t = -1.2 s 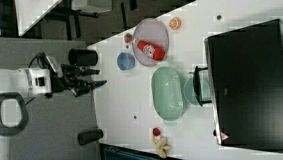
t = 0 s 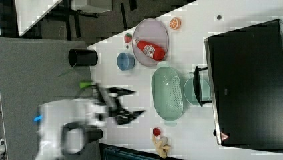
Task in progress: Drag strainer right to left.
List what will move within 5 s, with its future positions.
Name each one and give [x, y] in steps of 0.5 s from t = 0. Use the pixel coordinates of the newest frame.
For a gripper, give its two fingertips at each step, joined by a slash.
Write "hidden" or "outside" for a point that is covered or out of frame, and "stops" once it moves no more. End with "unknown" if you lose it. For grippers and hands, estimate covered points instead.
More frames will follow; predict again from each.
green oval strainer: [167, 94] [167, 94] [167, 94] [165, 94] [163, 94] [153, 93] [144, 96] [138, 97] [133, 97] [128, 97] [125, 98]
black robot gripper: [136, 91]/[145, 110] [151, 84]/[158, 102] [163, 84]/[168, 102] [163, 87]/[166, 104] [160, 88]/[162, 105] [150, 86]/[153, 102] [146, 91]/[148, 106] [139, 91]/[141, 106] [133, 89]/[134, 104] [127, 89]/[128, 103] [126, 92]/[127, 107]

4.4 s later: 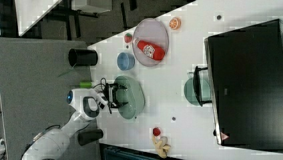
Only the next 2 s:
green oval strainer: [129, 97] [125, 98] [122, 99] [119, 100] [119, 100]
black robot gripper: [127, 88]/[129, 103] [126, 91]/[127, 106] [124, 95]/[125, 109] [123, 98]/[123, 113] [87, 84]/[93, 100]

